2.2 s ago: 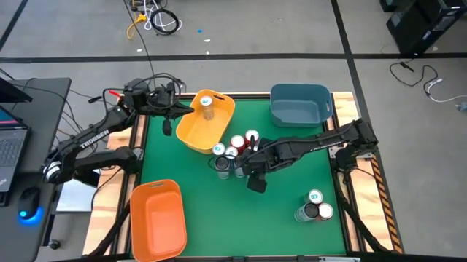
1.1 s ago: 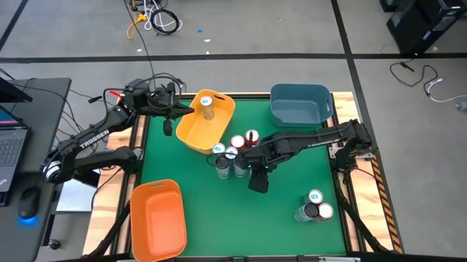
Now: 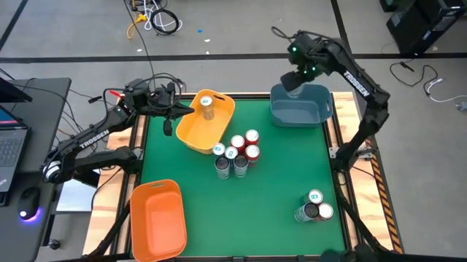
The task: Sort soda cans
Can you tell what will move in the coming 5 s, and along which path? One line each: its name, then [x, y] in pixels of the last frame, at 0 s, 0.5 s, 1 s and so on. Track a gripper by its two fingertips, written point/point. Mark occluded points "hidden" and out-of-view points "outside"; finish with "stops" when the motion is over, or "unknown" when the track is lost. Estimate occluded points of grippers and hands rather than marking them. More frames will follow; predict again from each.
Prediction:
silver can with dark top: [295, 87] [316, 92] [309, 95] stops
robot's right gripper: [294, 82]/[304, 77] [310, 85]/[321, 82] [305, 88]/[316, 86] [304, 89]/[315, 88] [303, 89]/[316, 87] [304, 83]/[318, 79] [272, 92]/[282, 83] [246, 145]/[250, 129] [237, 166]/[241, 148] [237, 171]/[240, 154] [236, 167]/[239, 149]

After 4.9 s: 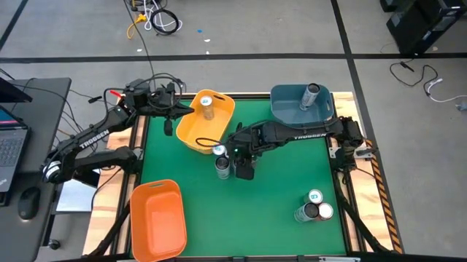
silver can with dark top: [241, 166] [241, 166] [241, 166] [239, 169] hidden [287, 90] [289, 93] [290, 96] stops
robot's right gripper: [237, 168]/[240, 151] [240, 170]/[242, 153] [238, 171]/[240, 157] [238, 171]/[240, 159] [254, 118]/[261, 106] [281, 85]/[290, 78] [280, 90]/[289, 85] [284, 91]/[294, 88] [284, 91]/[295, 87] [287, 93]/[301, 86] [281, 91]/[293, 82]

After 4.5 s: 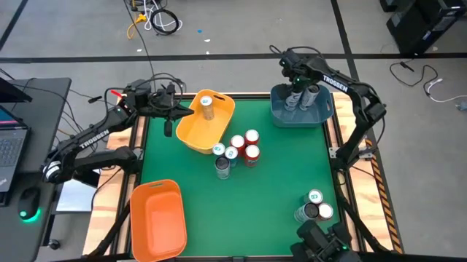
robot's right gripper: [287, 93]/[301, 86] [281, 91]/[293, 82] [278, 148]/[280, 144] [296, 193]/[299, 190] [306, 220]/[314, 214] [310, 240]/[314, 237] [313, 233]/[313, 233] [304, 222]/[308, 219] [292, 218]/[300, 202] [307, 220]/[312, 203] [305, 220]/[310, 201]

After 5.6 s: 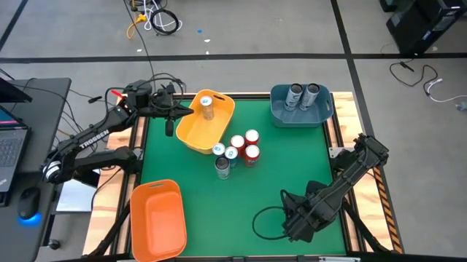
silver can with dark top: hidden hidden hidden hidden [293, 214] [283, 221] [272, 229] [268, 230] [268, 229] [273, 205] [285, 147]
robot's right gripper: [305, 224]/[312, 205] [305, 223]/[311, 204] [304, 220]/[309, 204] [300, 219]/[306, 207] [281, 213]/[287, 203] [268, 204]/[275, 197] [253, 212]/[264, 202] [248, 221]/[258, 209] [248, 221]/[257, 209] [236, 200]/[243, 190] [259, 117]/[272, 110]

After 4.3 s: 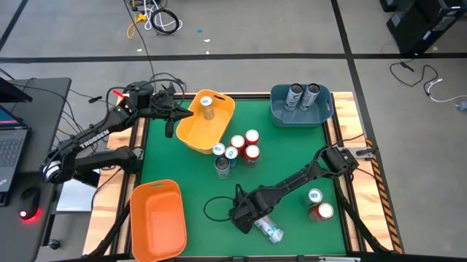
silver can with dark top: [268, 228] [280, 170] [292, 112] [314, 108] [318, 110] [315, 111] hidden hidden [309, 111] stops
robot's left gripper: [193, 114]/[193, 114] [195, 106]/[195, 106] [195, 104]/[195, 104] [195, 104]/[195, 104] [195, 103]/[195, 104] [195, 104]/[195, 104] [195, 104]/[195, 105] [195, 104]/[195, 105] [195, 106]/[195, 106] [195, 110]/[195, 110] [195, 112]/[195, 112]
robot's right gripper: [246, 216]/[253, 206] [235, 153]/[244, 143] [285, 101]/[299, 98] [310, 96]/[322, 97] [319, 96]/[330, 100] [314, 97]/[327, 100] [312, 96]/[325, 100] [306, 89]/[321, 91] [287, 88]/[301, 84] [245, 120]/[246, 119] [220, 162]/[221, 152]

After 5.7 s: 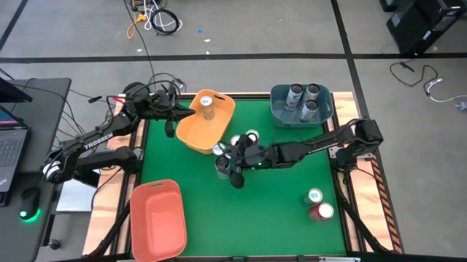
silver can with dark top: [223, 167] [223, 167] [222, 167] [236, 147] [253, 121] [292, 108] [294, 114] [294, 114] [294, 114] [292, 114] [290, 114]
robot's right gripper: [218, 169]/[223, 152] [217, 171]/[222, 154] [216, 170]/[220, 157] [208, 165]/[211, 152] [244, 117]/[253, 105] [285, 103]/[297, 99] [290, 103]/[301, 101] [291, 104]/[302, 103] [291, 106]/[303, 105] [288, 105]/[301, 105] [285, 107]/[298, 105]

